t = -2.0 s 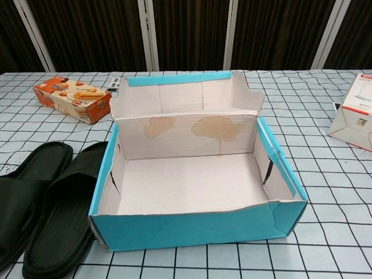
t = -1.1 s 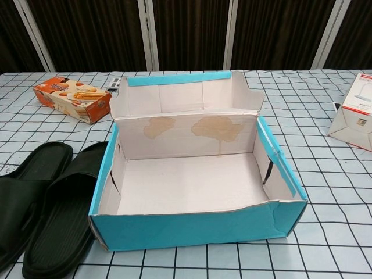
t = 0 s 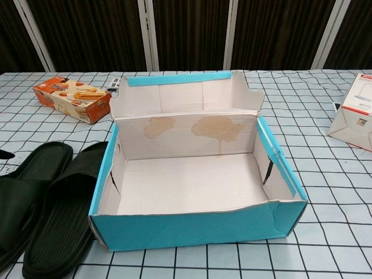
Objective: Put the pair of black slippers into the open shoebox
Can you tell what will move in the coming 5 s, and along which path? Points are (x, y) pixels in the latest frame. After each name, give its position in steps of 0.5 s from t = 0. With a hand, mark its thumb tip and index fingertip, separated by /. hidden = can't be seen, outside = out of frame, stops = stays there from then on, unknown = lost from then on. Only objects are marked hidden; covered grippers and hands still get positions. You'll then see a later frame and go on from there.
black slipper: (20, 203) (20, 203) (20, 203) (19, 201) (3, 164) (48, 84) (162, 71) (219, 111) (186, 120) (169, 120) (184, 116)
silver five-fingered robot hand: (0, 206)/(14, 156) (0, 206)/(25, 164) (0, 204)/(26, 174) (0, 201)/(19, 176) outside outside (118, 83)/(162, 76) (188, 124)/(231, 132) (158, 131)/(199, 143) (142, 130)/(182, 140) (155, 126)/(196, 137)

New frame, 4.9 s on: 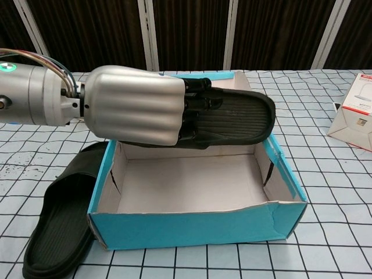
black slipper: (183, 115) (189, 119) (195, 128) (186, 135) (181, 140) (175, 139) (178, 137) (192, 134) (194, 132) (197, 133) (196, 130)
black slipper: (70, 208) (70, 208) (70, 208) (65, 209) (62, 209) stops
turquoise shoebox: (195, 165) (195, 165) (195, 164) (188, 164) (184, 163) (180, 161) (187, 161) (206, 161) (208, 160) (211, 160) (209, 158)
silver five-fingered robot hand: (154, 125)/(195, 134) (157, 132)/(196, 146) (160, 142)/(196, 159) (154, 149)/(189, 165) (151, 154)/(185, 171) (148, 153)/(182, 170) (151, 151)/(190, 167) (163, 150)/(222, 164) (166, 147)/(227, 156) (166, 147)/(228, 152) (162, 141)/(227, 142)

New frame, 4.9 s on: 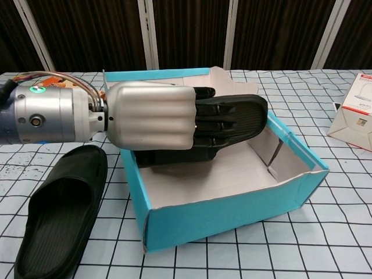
black slipper: (196, 130) (194, 130) (203, 121) (195, 133) (193, 134) stops
turquoise shoebox: (209, 158) (206, 156) (214, 148) (207, 158) stops
silver five-fingered robot hand: (163, 141)/(228, 142) (160, 141)/(223, 145) (170, 129)/(233, 133) (152, 135)/(223, 134) (145, 144)/(219, 139) (139, 140)/(215, 123) (99, 151)/(167, 101) (28, 183)/(76, 108) (46, 183)/(71, 123) (57, 189)/(82, 129) (55, 195)/(93, 136)

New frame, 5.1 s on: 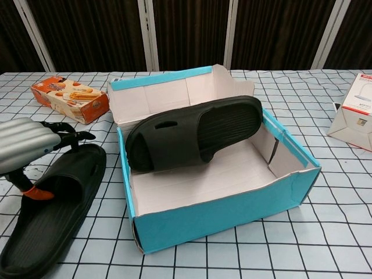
black slipper: (53, 208) (47, 204) (28, 185) (20, 135) (74, 87) (151, 99) (203, 131) (214, 144) (217, 154) (216, 160) (216, 161)
silver five-fingered robot hand: (53, 196)/(95, 137) (50, 191)/(96, 138) (36, 170)/(83, 122) (12, 122)/(74, 78) (68, 70)/(149, 33) (169, 82)/(247, 67) (235, 119)/(303, 121) (247, 137)/(312, 139) (245, 152)/(306, 157) (237, 160)/(301, 168) (230, 164)/(304, 172)

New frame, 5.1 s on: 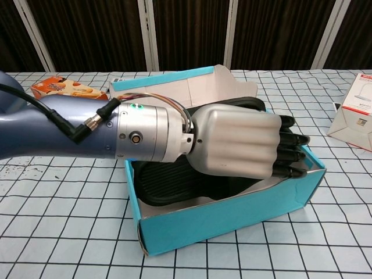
black slipper: (196, 135) (196, 135) (196, 135) (196, 135) (197, 135) (202, 135) (201, 136) (196, 149) stops
black slipper: (216, 161) (216, 161) (216, 161) (216, 161) (218, 163) (225, 164) (225, 165) (221, 177) (221, 181) stops
turquoise shoebox: (209, 159) (209, 159) (209, 159) (209, 159) (210, 159) (215, 160) (214, 160) (209, 166) stops
silver five-fingered robot hand: (230, 164)/(306, 173) (213, 168)/(303, 181) (187, 161)/(299, 163) (164, 156)/(228, 96) (203, 157)/(234, 87) (226, 170)/(259, 98) (223, 183)/(254, 113) (219, 198)/(252, 131) (223, 196)/(260, 131) (223, 177)/(258, 101) (47, 157)/(98, 76)

